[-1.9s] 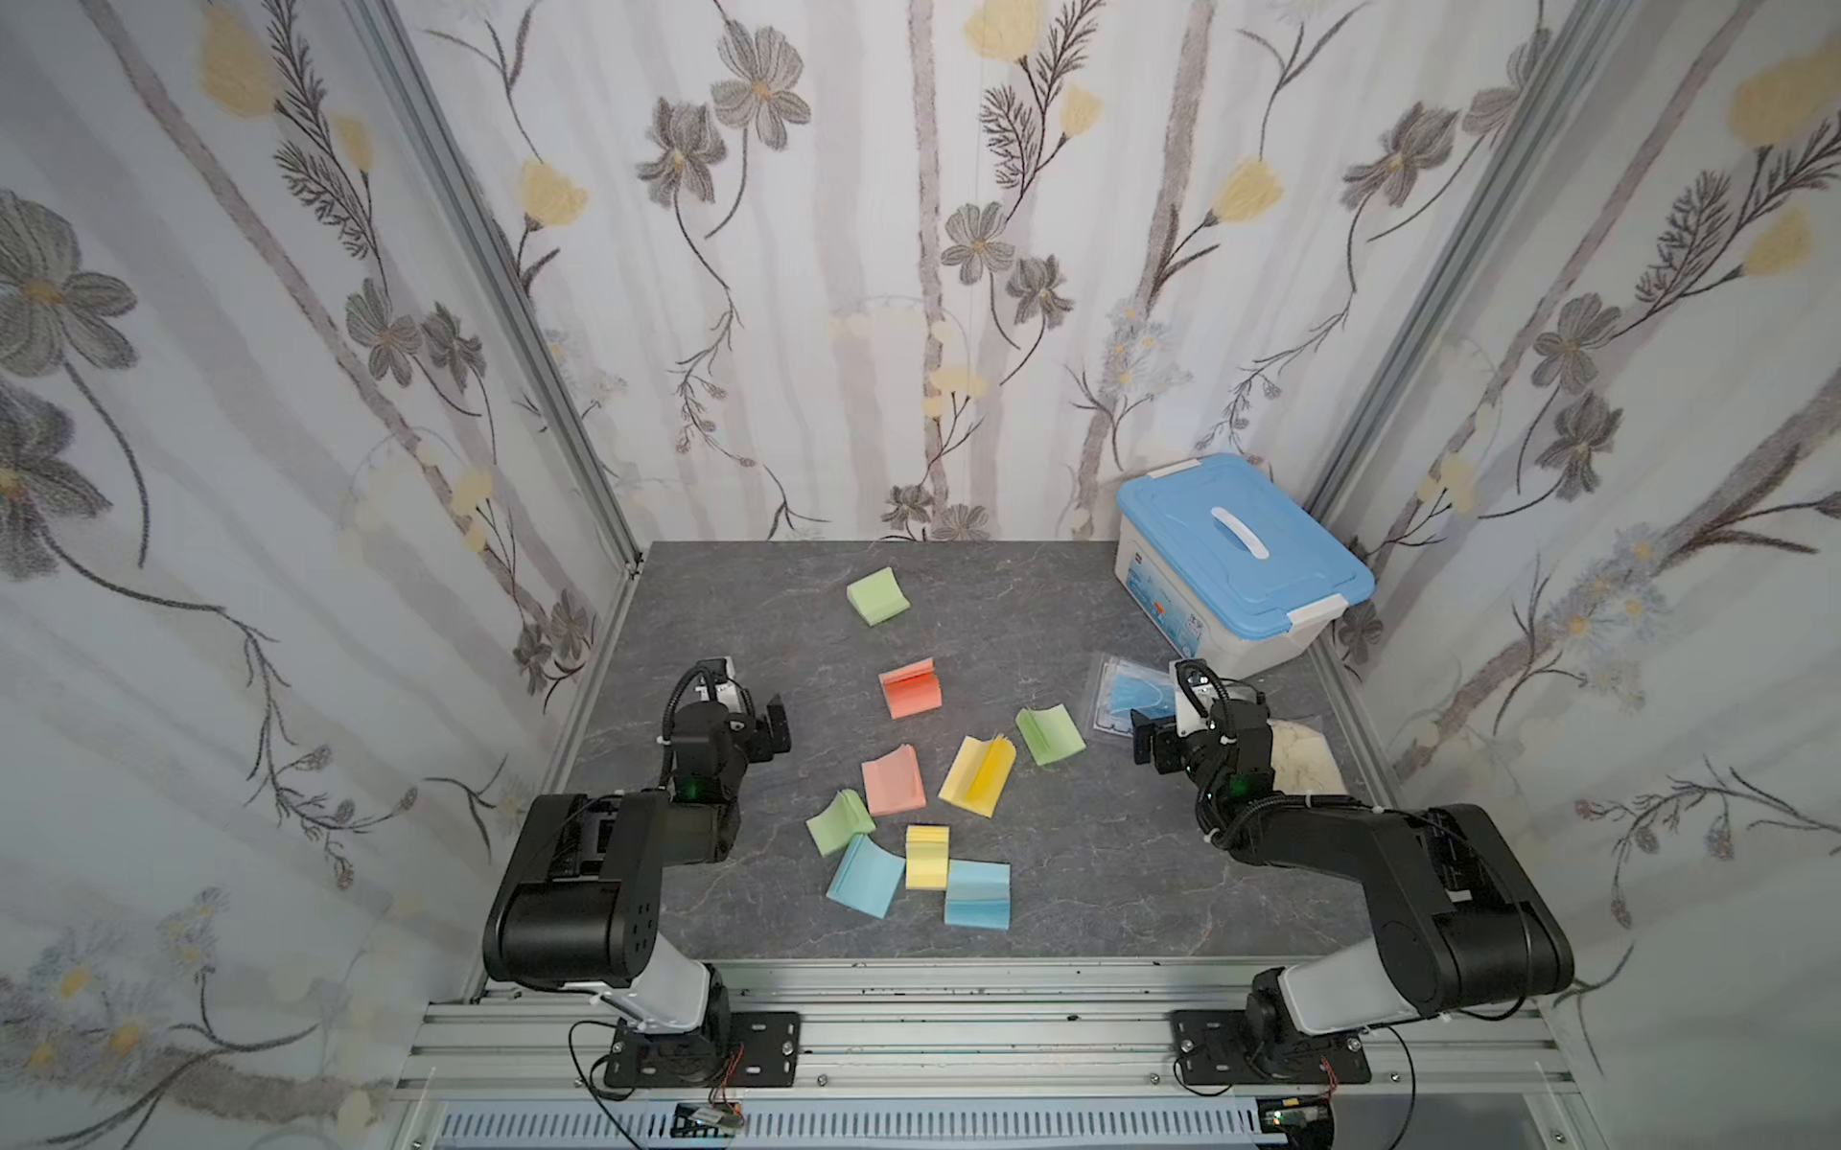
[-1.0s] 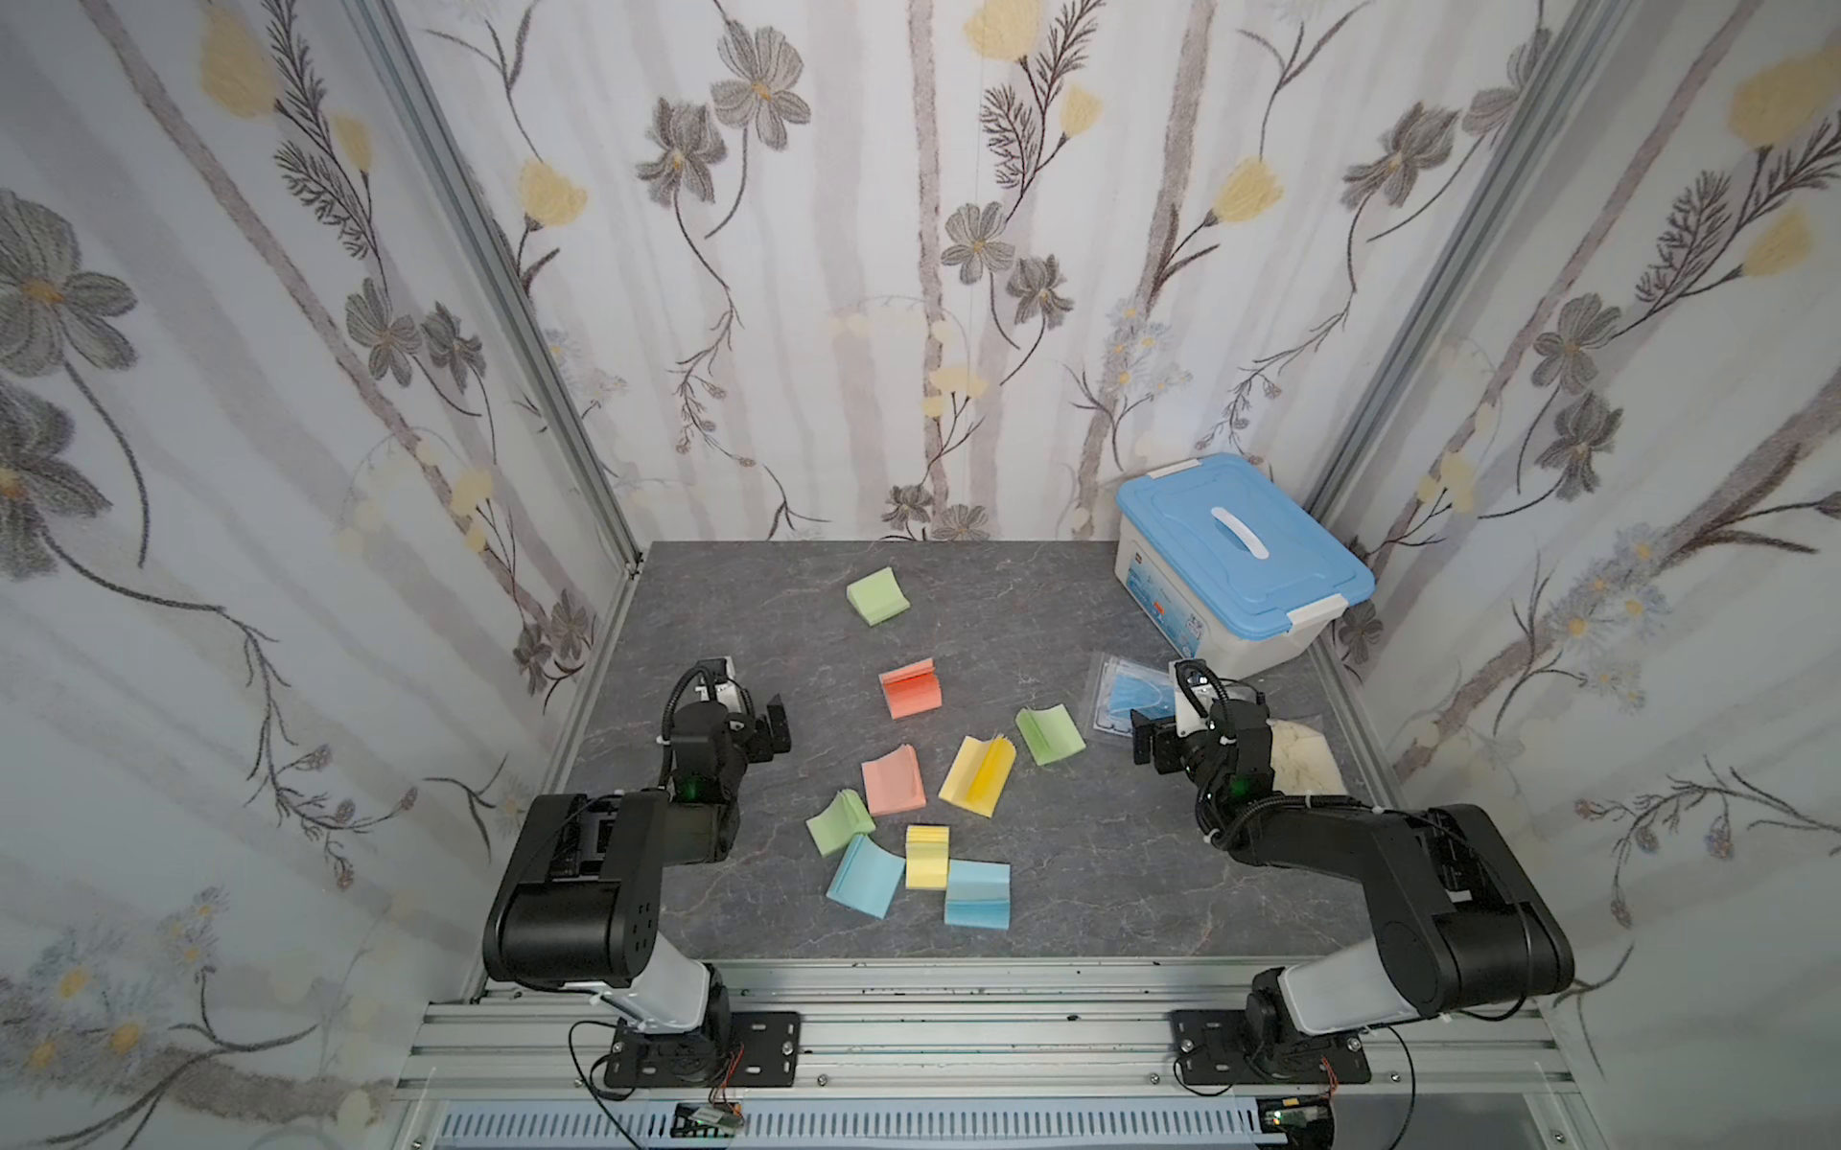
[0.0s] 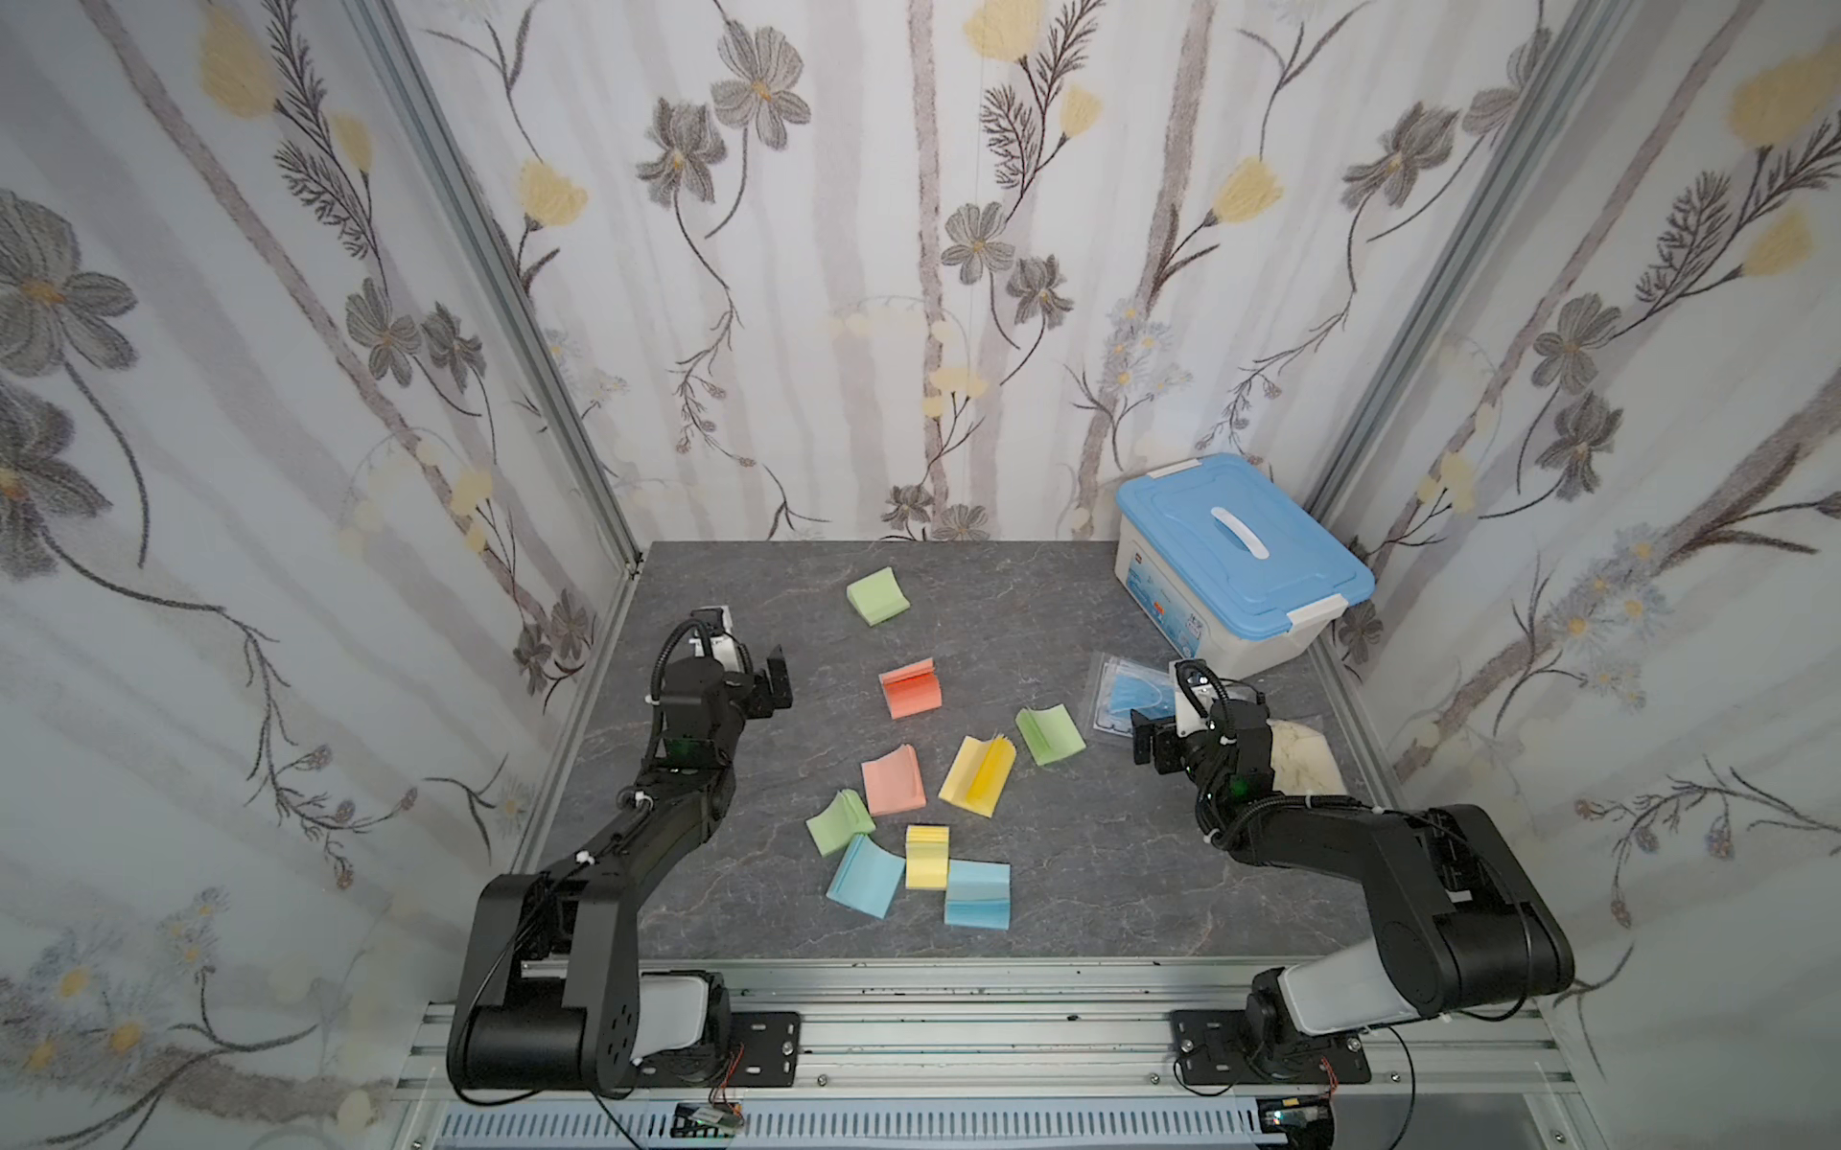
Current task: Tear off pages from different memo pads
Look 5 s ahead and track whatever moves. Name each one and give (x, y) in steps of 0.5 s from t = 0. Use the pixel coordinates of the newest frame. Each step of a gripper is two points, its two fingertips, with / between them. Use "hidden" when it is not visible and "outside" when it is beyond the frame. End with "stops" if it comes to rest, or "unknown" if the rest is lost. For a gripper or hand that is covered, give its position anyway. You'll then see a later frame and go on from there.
green memo pad: (1050, 733) (1050, 733) (1050, 733) (1050, 733) (1050, 733) (1037, 739) (1006, 760) (987, 775) (987, 773) (973, 764) (951, 755)
thin green memo page: (1050, 733) (1050, 733) (1050, 733) (1050, 733) (1050, 733) (1037, 739) (1006, 760) (987, 775) (987, 773) (973, 764) (951, 755)
large yellow memo pad: (978, 773) (978, 773) (978, 773) (978, 773) (978, 773) (974, 776) (959, 799) (946, 822) stops
left gripper: (754, 661)/(777, 653) (767, 675)/(792, 665) (780, 688)/(808, 677) (789, 703)/(817, 691) (790, 721)/(819, 709) (793, 730)/(821, 719) (805, 726)/(834, 717) (834, 722)/(864, 718) (862, 724)/(892, 724) stops
right gripper: (1133, 716)/(1156, 722) (1107, 713)/(1125, 722) (1080, 709)/(1094, 722) (1060, 708)/(1071, 722) (1050, 709)/(1059, 724) (1028, 717)/(1039, 730) (994, 731)/(1006, 743) (993, 754)/(1006, 766) (1014, 769)/(1026, 783) (984, 744)/(996, 758) (953, 709)/(964, 721)

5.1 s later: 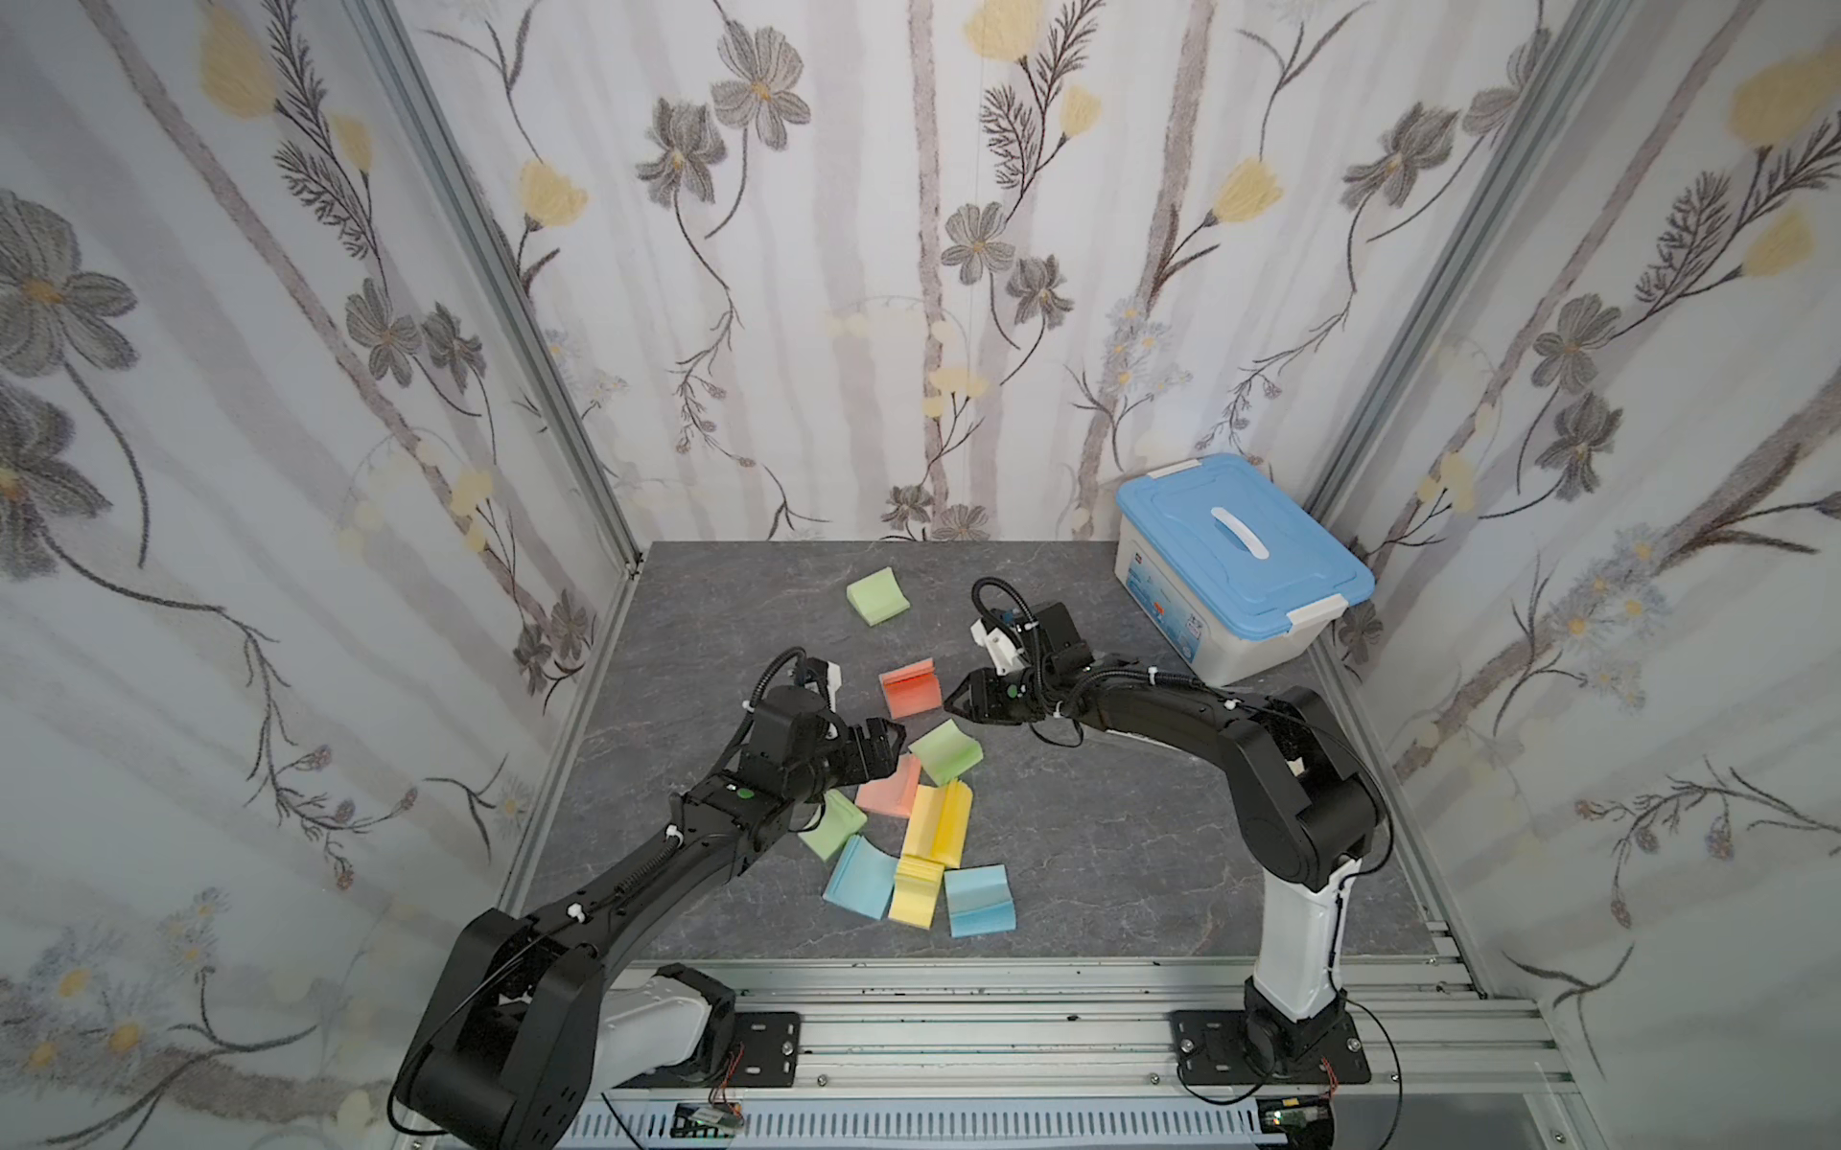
left gripper: (877, 724)/(906, 727) (916, 722)/(935, 736) (941, 730)/(949, 750) (946, 736)/(955, 753) (941, 736)/(944, 750) (941, 734)/(944, 750) (935, 733)/(938, 750) (920, 732)/(925, 749) (906, 731)/(911, 748) stops
right gripper: (946, 701)/(958, 713) (991, 719)/(1005, 733) (1010, 733)/(1021, 747) (1007, 739)/(1018, 753) (1004, 742)/(1015, 756) (981, 735)/(992, 749) (964, 732)/(976, 746) (959, 736)/(971, 750) (954, 740)/(966, 754) (950, 734)/(962, 748) (941, 722)/(953, 737)

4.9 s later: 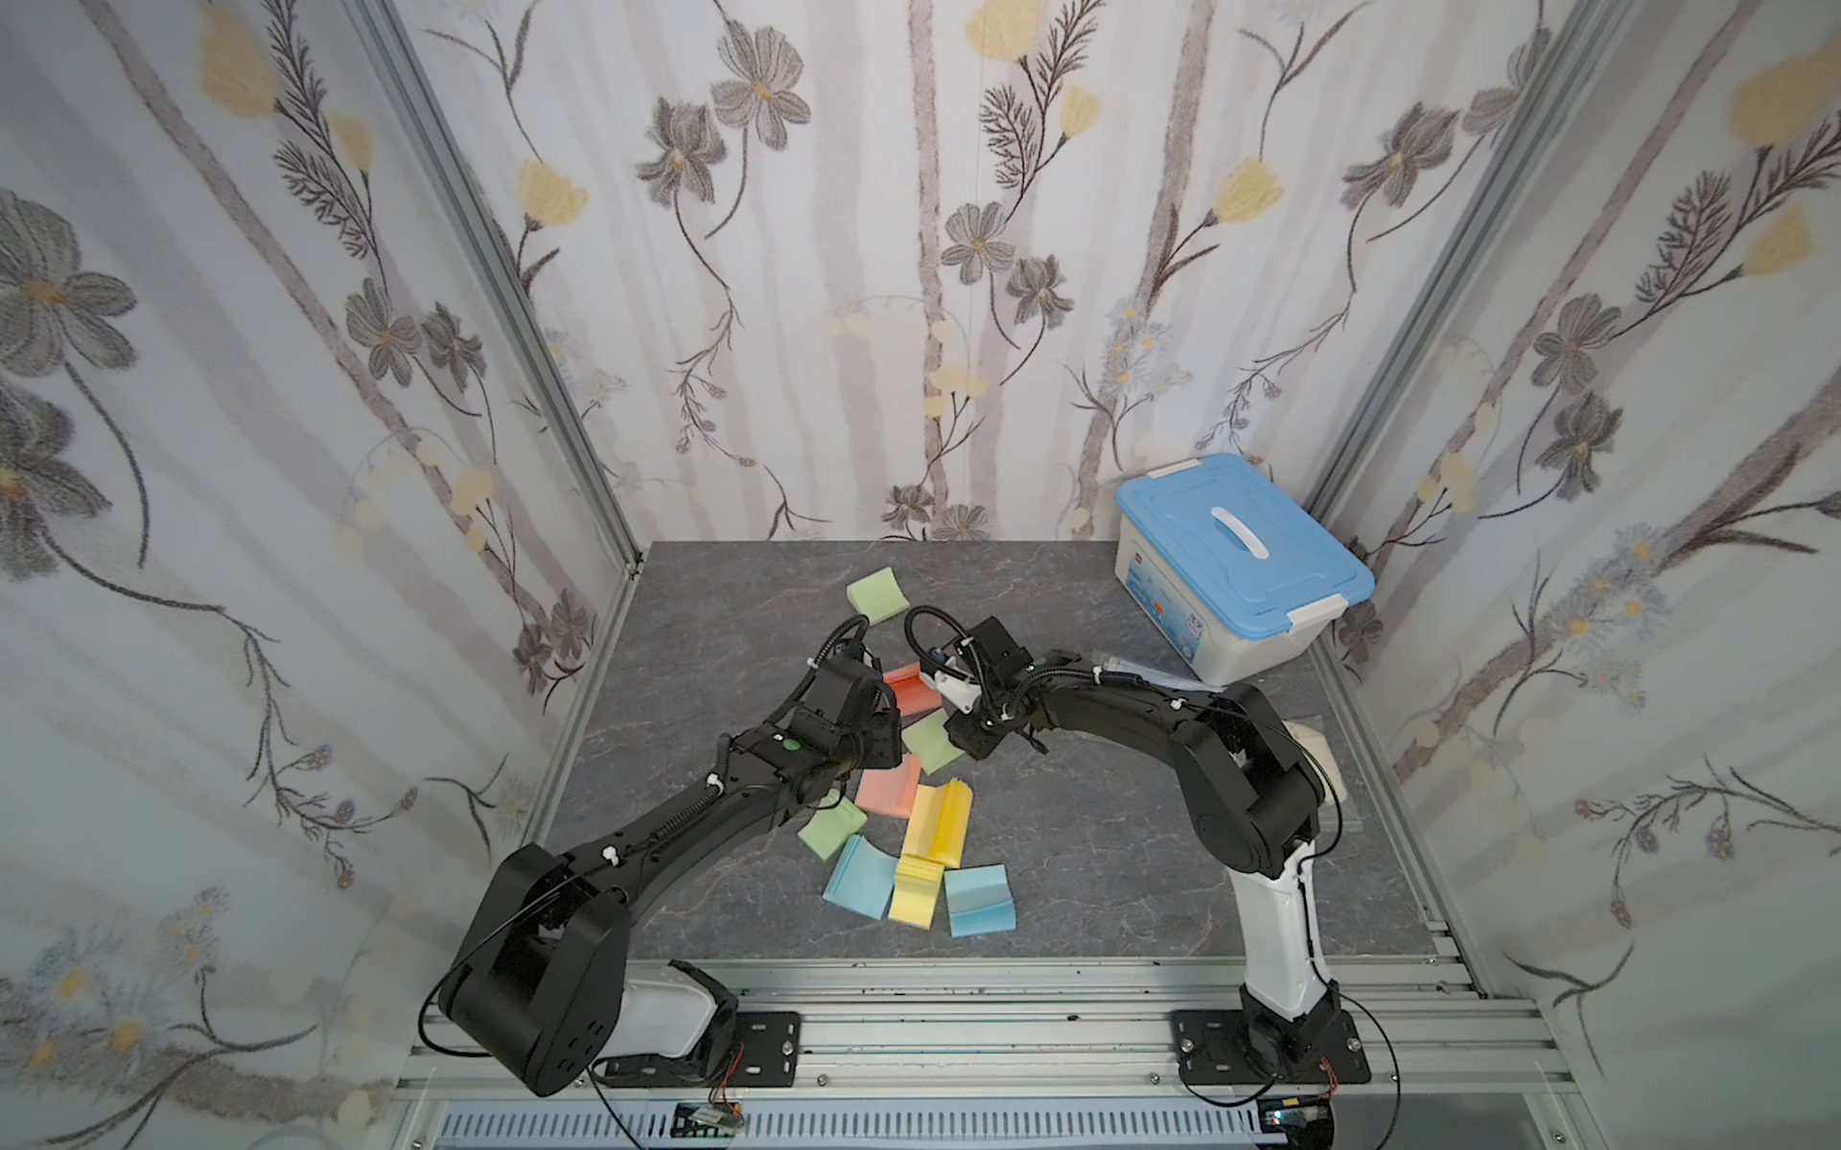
green memo pad: (935, 742) (929, 739) (929, 739) (929, 742) (934, 742) (932, 735) (967, 727) (1005, 719) (1021, 733) (1018, 738) (1014, 762)
thin green memo page: (935, 742) (929, 739) (929, 739) (929, 742) (934, 742) (932, 735) (967, 727) (1005, 719) (1021, 733) (1018, 738) (1014, 762)
left gripper: (897, 736)/(903, 750) (900, 736)/(903, 753) (900, 736)/(906, 753) (914, 733)/(920, 751) (928, 738)/(931, 748) (931, 727)/(934, 733) (962, 713)/(963, 720) (991, 702)/(990, 711) (1009, 719)/(1006, 728) (1008, 724)/(1005, 733) (1014, 737)/(1010, 746)
right gripper: (944, 724)/(955, 739) (932, 713)/(944, 727) (932, 716)/(944, 730) (929, 716)/(941, 730) (932, 711)/(941, 725) (937, 705)/(948, 720) (992, 709)/(1004, 725) (1034, 719)/(1046, 736) (1029, 722)/(1040, 736) (1024, 729)/(1039, 744) (1037, 751)/(1055, 768)

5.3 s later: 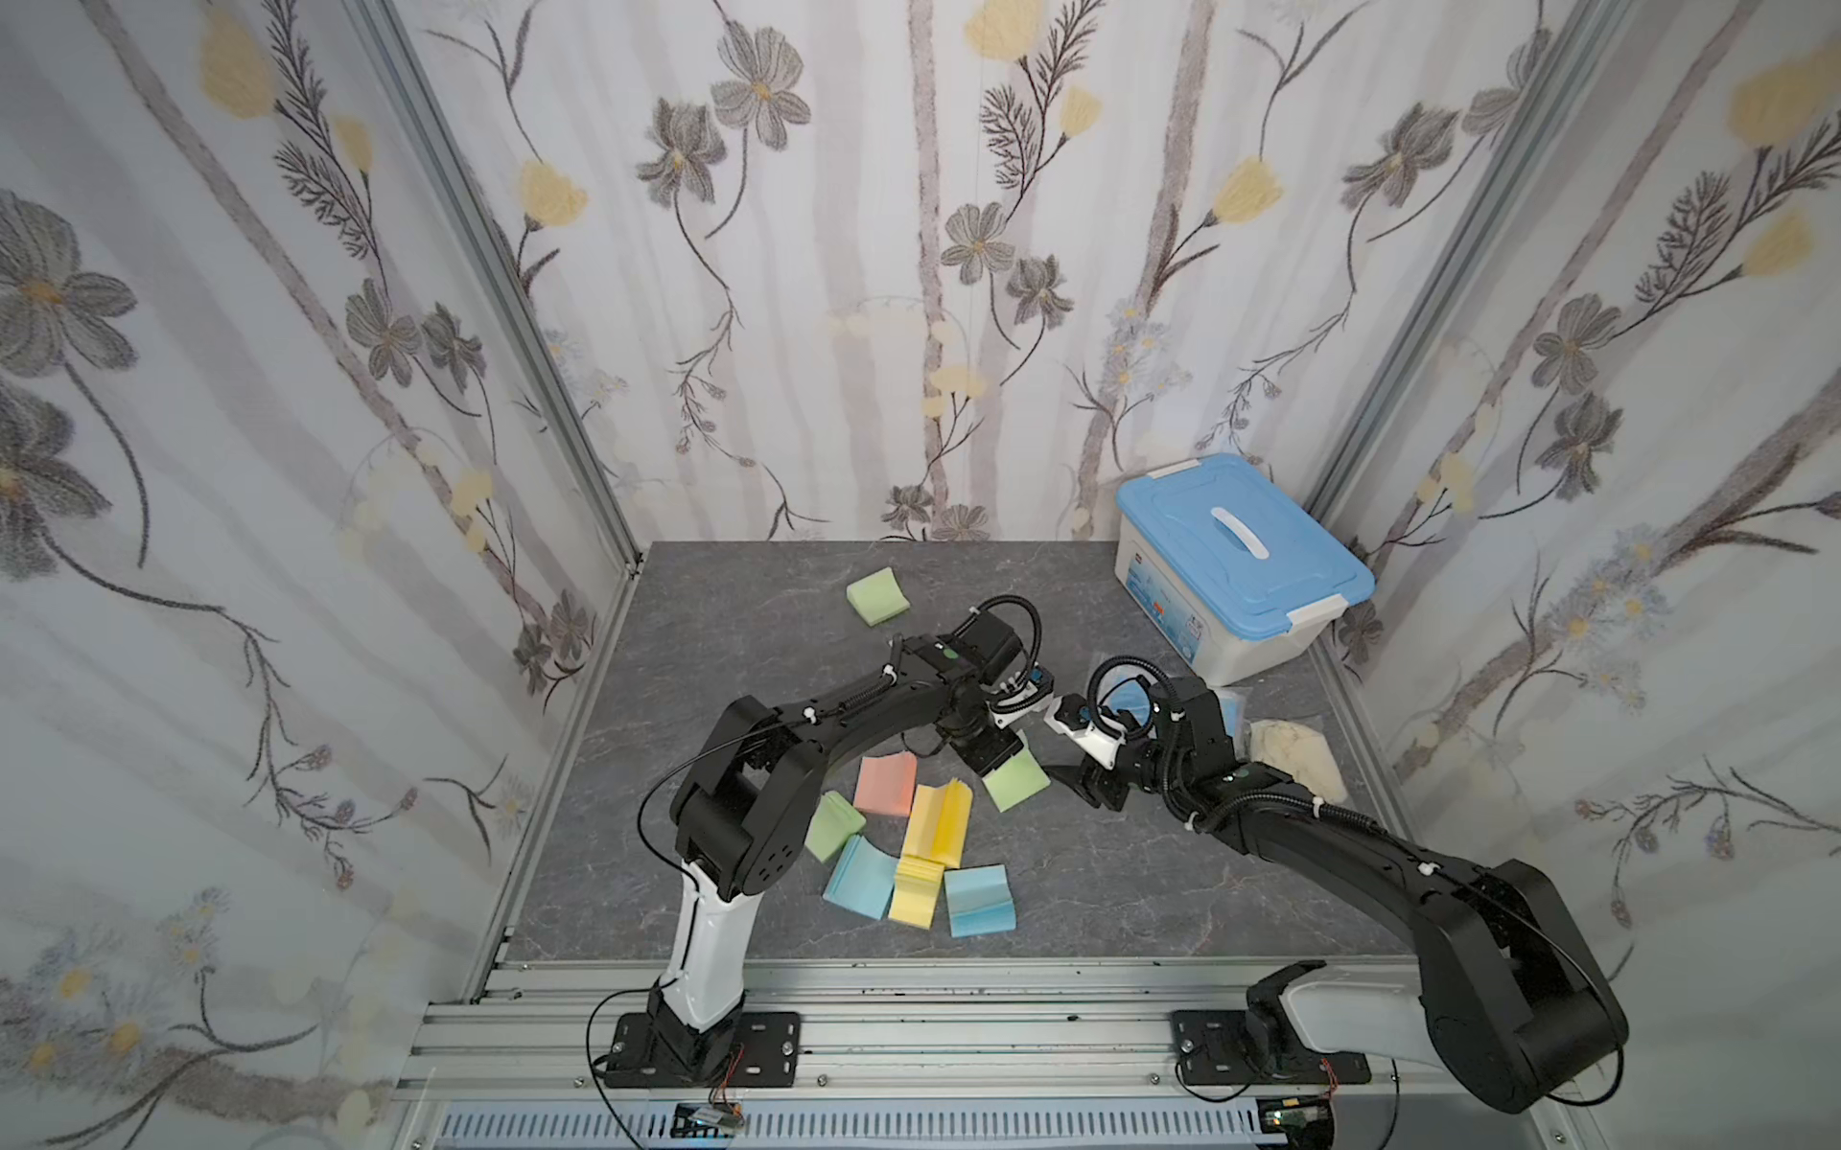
green memo pad: (1013, 776) (1010, 762) (1008, 755) (1005, 753) (1000, 755) (997, 756) (995, 756) (995, 756) (992, 730) (987, 756) (990, 770)
thin green memo page: (1013, 776) (1010, 762) (1008, 755) (1005, 753) (1000, 755) (997, 756) (995, 756) (995, 756) (992, 730) (987, 756) (992, 768)
left gripper: (1018, 745)/(1013, 753) (1018, 742)/(1013, 749) (1018, 735)/(1013, 743) (1001, 714)/(991, 731) (949, 716)/(937, 742) (930, 718)/(918, 746) (926, 716)/(915, 745) (923, 716)/(912, 745) (941, 719)/(926, 747) (975, 727)/(958, 753) (987, 739)/(967, 765)
right gripper: (1044, 765)/(1064, 782) (1045, 769)/(1063, 787) (1042, 768)/(1059, 786) (1031, 751)/(1048, 770) (1012, 740)/(1027, 761) (1001, 743)/(1014, 761) (992, 747)/(1004, 765) (990, 756)/(998, 768) (998, 733)/(1004, 742) (1010, 739)/(1015, 745) (1013, 745)/(1018, 750)

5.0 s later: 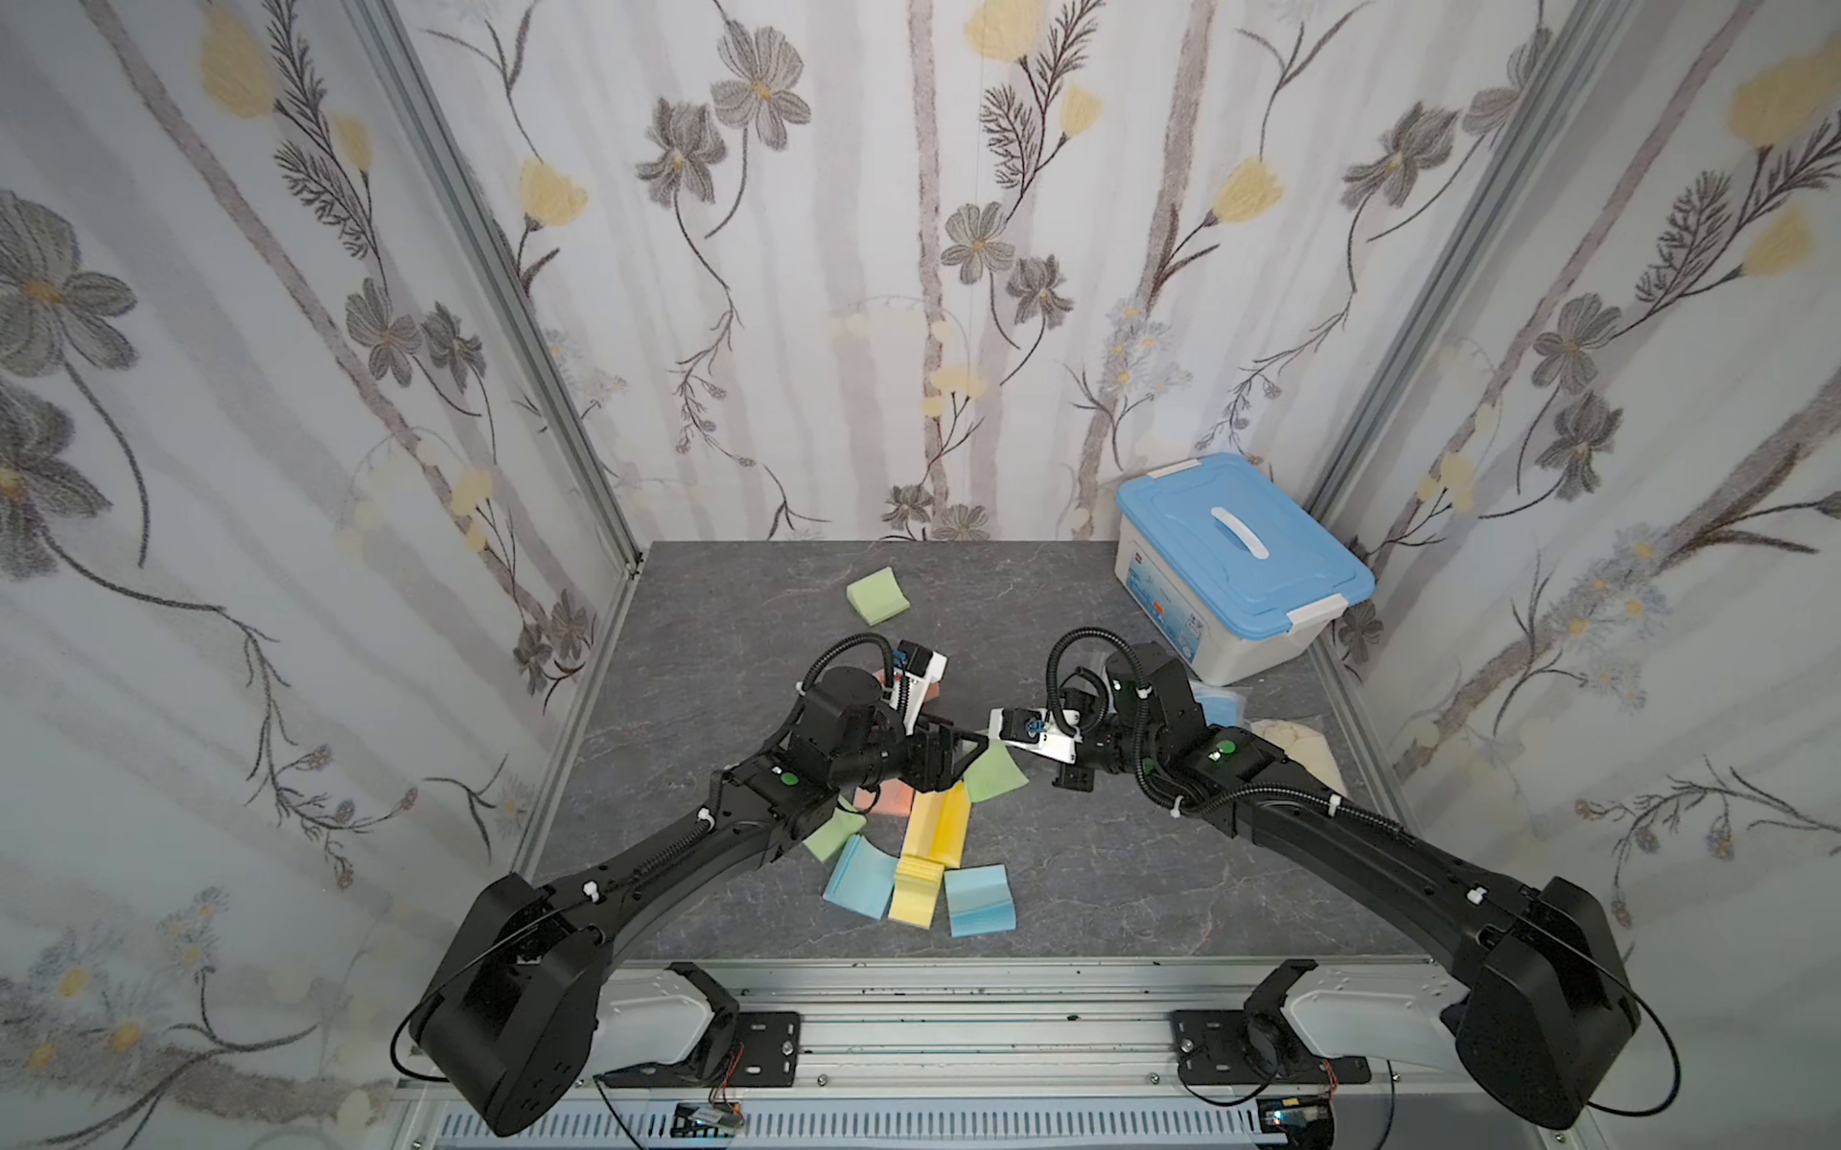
green memo pad: (990, 770) (975, 742) (967, 727) (920, 722) (914, 720) (914, 710) (946, 665) (987, 624) stops
thin green memo page: (992, 768) (984, 733) (990, 699) (1007, 612) (1016, 619) (1026, 624) stops
left gripper: (987, 739)/(967, 765) (978, 742)/(972, 750) (964, 724)/(958, 733) (920, 730)/(920, 739) (913, 729)/(913, 737) (912, 718)/(912, 726) (947, 665)/(947, 673) (993, 609)/(993, 618) (981, 609)/(981, 618) (981, 598)/(984, 621) (981, 581)/(990, 607)
right gripper: (1013, 745)/(1018, 750) (1004, 719)/(1010, 724) (1013, 681)/(1018, 687) (1004, 615)/(1010, 621) (1006, 617)/(1011, 624) (1014, 615)/(1021, 625) (1056, 614)/(1071, 631) (1103, 670)/(1132, 684) (1096, 684)/(1125, 696) stops

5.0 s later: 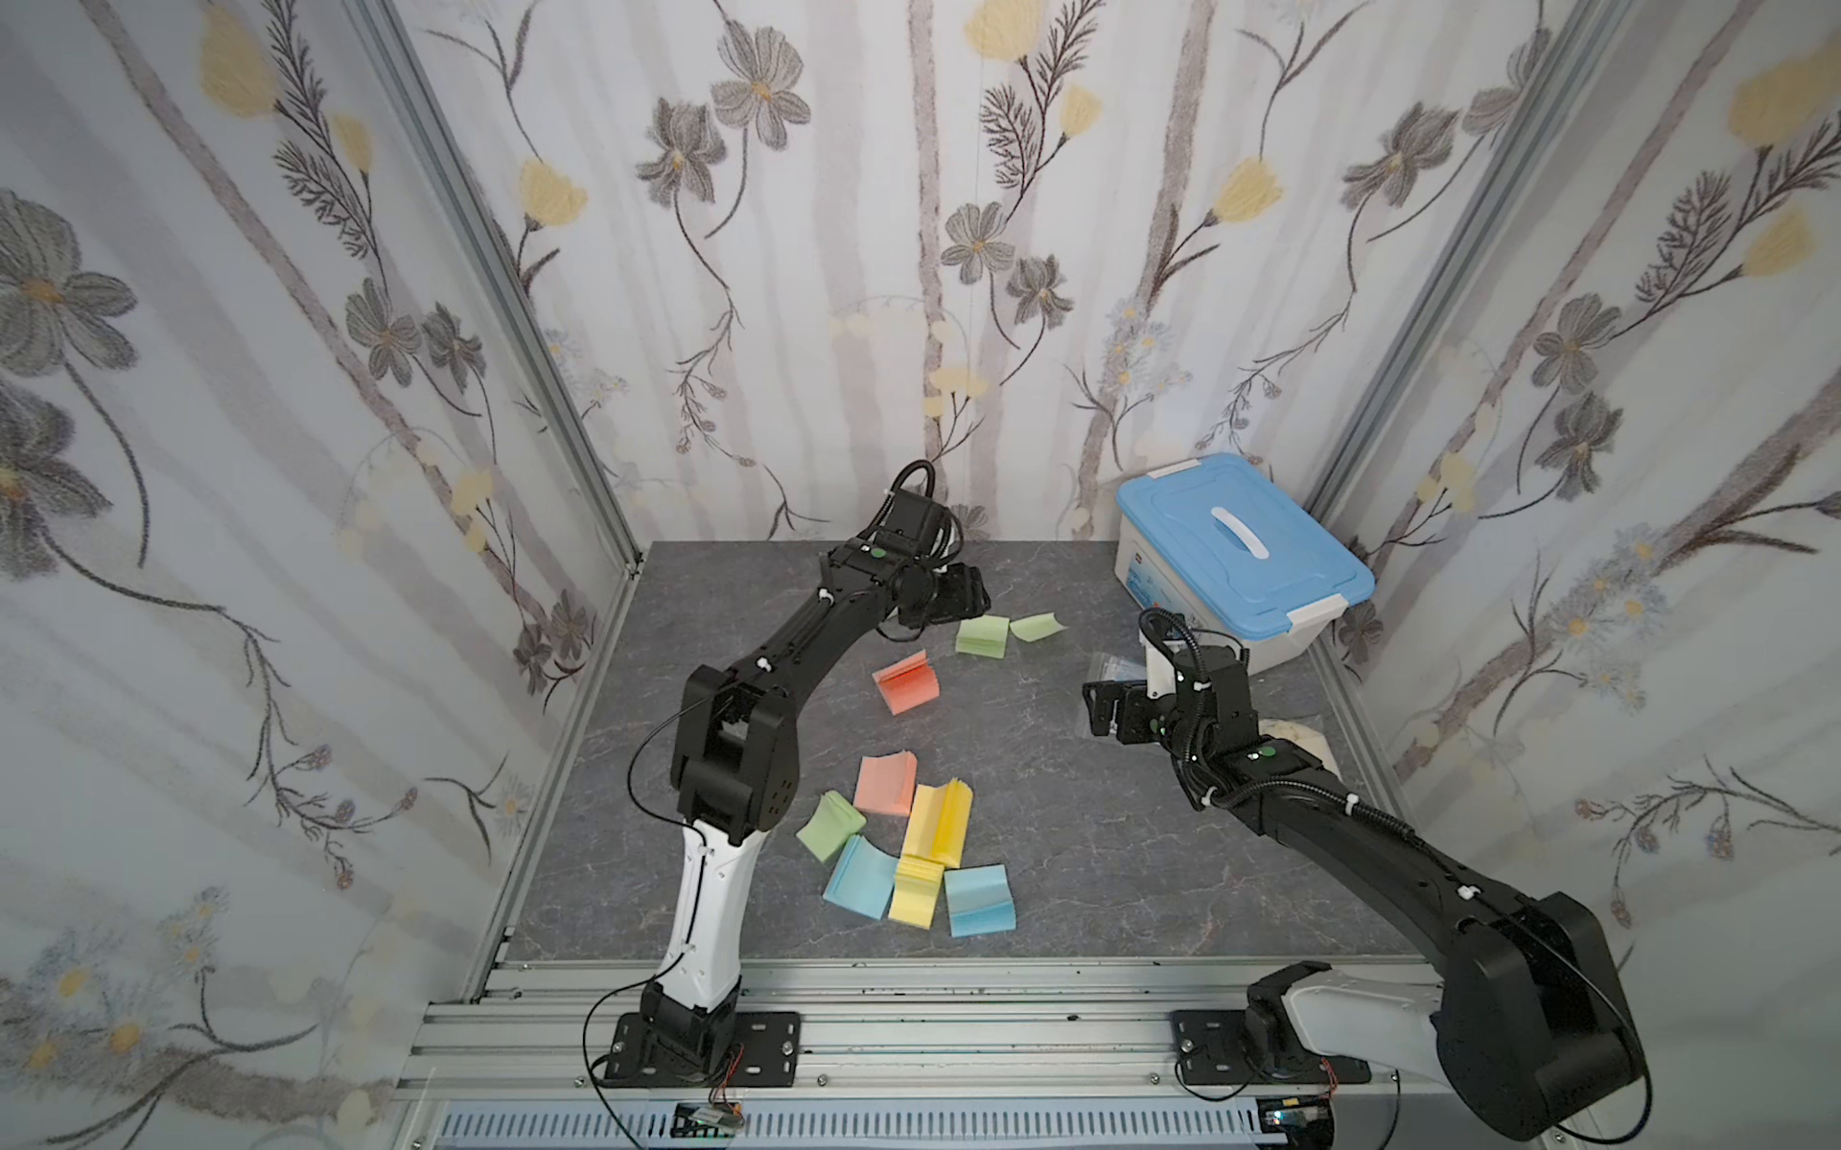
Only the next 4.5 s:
left gripper: (981, 581)/(990, 607) (938, 707)/(949, 730) (939, 749)/(948, 772) (936, 765)/(942, 788) (937, 768)/(941, 791) (941, 768)/(941, 791) (960, 741)/(958, 769) (953, 761)/(948, 789) (944, 782)/(938, 811) (940, 796)/(934, 824)
right gripper: (1085, 684)/(1113, 696) (1045, 738)/(1073, 745) (1045, 755)/(1074, 763) (1049, 761)/(1078, 769) (1023, 771)/(1052, 776) (990, 782)/(1018, 782) (1017, 777)/(1045, 779) (1034, 780)/(1063, 783) stops

